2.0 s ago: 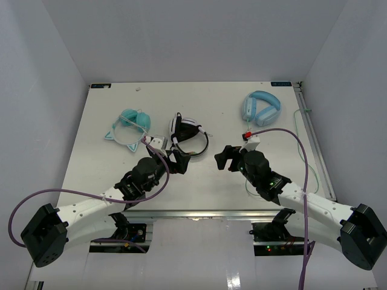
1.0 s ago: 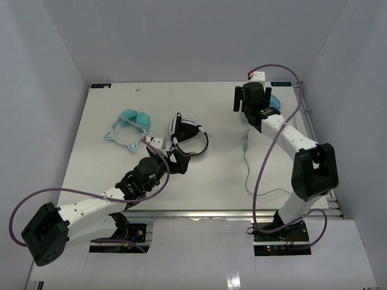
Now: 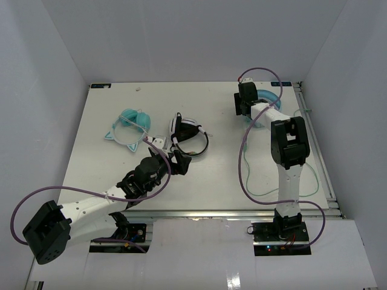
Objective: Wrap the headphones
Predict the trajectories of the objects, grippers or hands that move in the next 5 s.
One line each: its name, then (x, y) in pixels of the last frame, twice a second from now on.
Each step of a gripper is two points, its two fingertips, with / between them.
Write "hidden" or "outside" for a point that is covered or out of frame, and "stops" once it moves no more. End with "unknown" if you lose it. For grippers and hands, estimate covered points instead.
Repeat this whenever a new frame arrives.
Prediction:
light blue headphones: (261, 109) (240, 101) (204, 137) (214, 154) (218, 161) (216, 159) (212, 156) (207, 153) (199, 139) (191, 133) (185, 129)
green headphone cable: (282, 168) (281, 169) (284, 176) (285, 180) (285, 181) (284, 181) (282, 180) (282, 179) (277, 174) (273, 171) (270, 166)
robot's left gripper: (173, 153)/(190, 157) (177, 139)/(192, 145) (155, 109)/(174, 120) (170, 122)/(185, 140) (186, 125)/(197, 148) (187, 123)/(199, 144) (191, 123)/(202, 141) (194, 130)/(195, 131) (171, 121)/(174, 122) (157, 125)/(160, 125) (149, 120)/(152, 120)
robot's right gripper: (242, 111)/(253, 109) (227, 99)/(235, 98) (214, 146)/(212, 140) (230, 169)/(223, 163) (236, 175)/(228, 169) (228, 167)/(222, 162) (225, 167)/(219, 163) (222, 167)/(217, 163) (218, 134)/(229, 123) (216, 145)/(230, 130) (216, 169)/(222, 149)

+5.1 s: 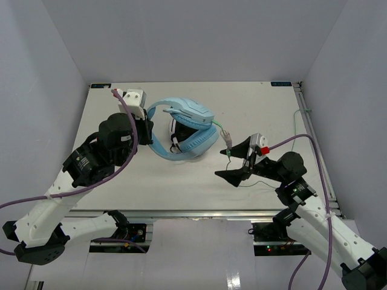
light blue headphones: (184, 128) (182, 134) (181, 134) (180, 134) (192, 171) (191, 188) (196, 191) (200, 190) (196, 175) (191, 160) (192, 150)
green headphone cable: (270, 166) (265, 162) (255, 160) (252, 158) (250, 167) (246, 163) (243, 157) (242, 151) (245, 146) (245, 146) (244, 149)
robot's left gripper: (150, 121)/(153, 121) (153, 125)/(156, 125) (152, 125)/(155, 125) (152, 124)/(155, 125) (176, 144)/(178, 146) (178, 159)/(179, 161) (190, 166)/(191, 168) (189, 167)/(190, 169) (175, 157)/(177, 159) (161, 147)/(164, 148) (164, 141)/(167, 142)
robot's right gripper: (215, 171)/(221, 151) (211, 178)/(213, 161) (208, 185)/(208, 173) (204, 184)/(204, 183) (207, 165)/(207, 164) (204, 156)/(204, 155) (196, 145)/(197, 145) (194, 133)/(194, 133) (203, 123)/(203, 123) (204, 136)/(205, 135) (200, 153)/(200, 153)

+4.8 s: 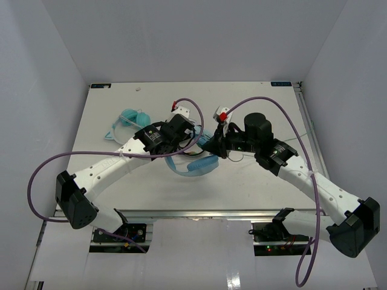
light blue headphones: (192, 153) (193, 147) (193, 136) (191, 133) (188, 129) (185, 125) (188, 136) (197, 160) (199, 166) (195, 161) (194, 155)
green headphone cable: (245, 148) (242, 151) (239, 154) (239, 157) (232, 157) (222, 155) (215, 160) (213, 168) (217, 164) (215, 160) (212, 156)
robot's left gripper: (164, 141)/(167, 142) (164, 138)/(167, 138) (162, 131)/(165, 131) (159, 128)/(162, 128) (154, 127)/(157, 128) (147, 121)/(150, 121) (154, 125)/(157, 125) (176, 149)/(178, 150) (174, 152)/(176, 153) (167, 146)/(169, 148) (165, 141)/(167, 142)
robot's right gripper: (202, 147)/(202, 147) (199, 158)/(199, 157) (198, 167)/(199, 165) (199, 173)/(202, 169) (198, 176)/(201, 171) (198, 176)/(200, 173) (198, 175)/(198, 175) (208, 150)/(209, 150) (214, 134)/(214, 134) (214, 134)/(214, 134) (208, 139)/(208, 138)

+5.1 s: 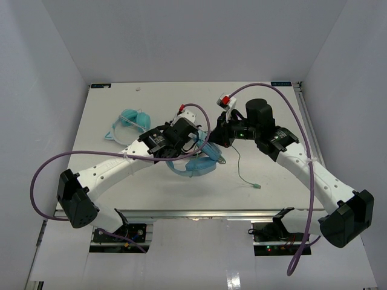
light blue headphones: (194, 154) (192, 150) (193, 139) (191, 133) (191, 132) (192, 132) (194, 140) (196, 150) (195, 163) (190, 169) (192, 170)
green headphone cable: (212, 155) (208, 155) (202, 146) (197, 140) (195, 138) (196, 137) (197, 143) (199, 151) (196, 162) (195, 169) (196, 169)
robot's left gripper: (164, 140)/(167, 141) (163, 140)/(165, 141) (162, 136)/(165, 137) (160, 130)/(163, 130) (158, 132)/(161, 132) (160, 132)/(163, 132) (159, 131)/(162, 131) (158, 131)/(161, 131) (169, 144)/(171, 146) (167, 146)/(169, 149) (174, 140)/(175, 142)
robot's right gripper: (205, 139)/(206, 138) (200, 151)/(200, 149) (194, 164)/(195, 162) (195, 170)/(196, 169) (191, 170)/(193, 168) (190, 175)/(192, 171) (189, 183)/(192, 179) (192, 187)/(192, 186) (205, 155)/(206, 154) (206, 152)/(207, 152) (213, 153)/(214, 152)

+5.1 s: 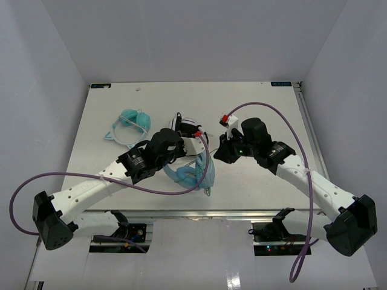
light blue headphones: (192, 170) (198, 171) (203, 173) (209, 173) (219, 168) (230, 160) (234, 156) (234, 155) stops
green headphone cable: (196, 169) (201, 171) (205, 173) (211, 172) (222, 166) (231, 157) (234, 152) stops
robot's left gripper: (176, 138)/(177, 141) (186, 139)/(187, 142) (190, 140)/(191, 142) (194, 145)/(195, 147) (210, 138)/(211, 141) (227, 130)/(228, 135) (228, 128)/(232, 140) (224, 122)/(233, 138) (225, 125)/(233, 142) (225, 124)/(233, 140) (222, 119)/(231, 135)
robot's right gripper: (215, 155)/(216, 154) (222, 161)/(223, 160) (223, 163)/(224, 162) (227, 163)/(228, 163) (241, 158)/(242, 158) (252, 153)/(254, 154) (256, 151)/(257, 151) (258, 147)/(259, 148) (258, 148)/(259, 149) stops

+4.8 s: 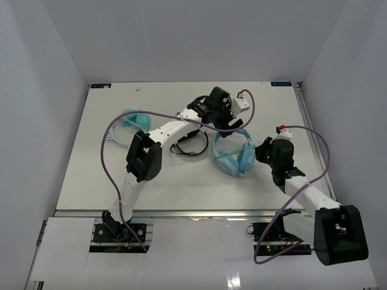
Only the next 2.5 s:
robot's left gripper: (223, 118)/(232, 134) (220, 116)/(230, 132) (212, 114)/(225, 129) (205, 115)/(219, 130) (184, 134)/(204, 141) (168, 148)/(188, 153)
robot's right gripper: (257, 149)/(258, 149) (259, 153)/(260, 153) (260, 151)/(264, 153) (267, 145)/(273, 149) (238, 134)/(255, 135) (221, 151)/(240, 146)

